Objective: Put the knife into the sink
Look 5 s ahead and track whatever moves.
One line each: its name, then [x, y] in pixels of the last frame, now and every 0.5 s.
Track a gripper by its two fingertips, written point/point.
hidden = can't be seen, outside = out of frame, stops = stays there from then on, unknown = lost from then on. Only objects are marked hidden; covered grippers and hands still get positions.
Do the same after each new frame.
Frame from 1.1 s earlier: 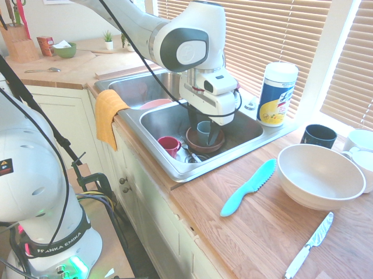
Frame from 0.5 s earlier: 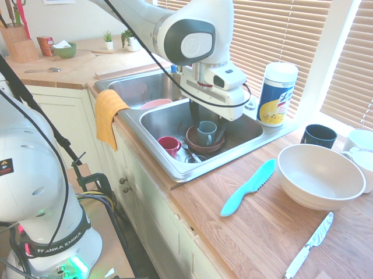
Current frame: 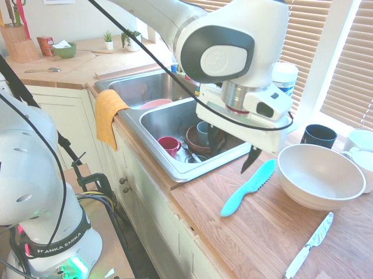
turquoise plastic serrated knife: [249, 186] [249, 186] [249, 186] [249, 186] [248, 186] [245, 185] [248, 176] [247, 139] [228, 110] [214, 114] [212, 132]
gripper: [243, 169]/[215, 153] [253, 196]/[224, 181] [255, 200]/[226, 186] [254, 199]/[226, 185] [250, 196]/[231, 187] [244, 192]/[239, 190] [247, 186]/[242, 184] [251, 147]/[246, 145] [219, 106]/[215, 104] [206, 116]/[204, 114] [205, 143]/[203, 142]

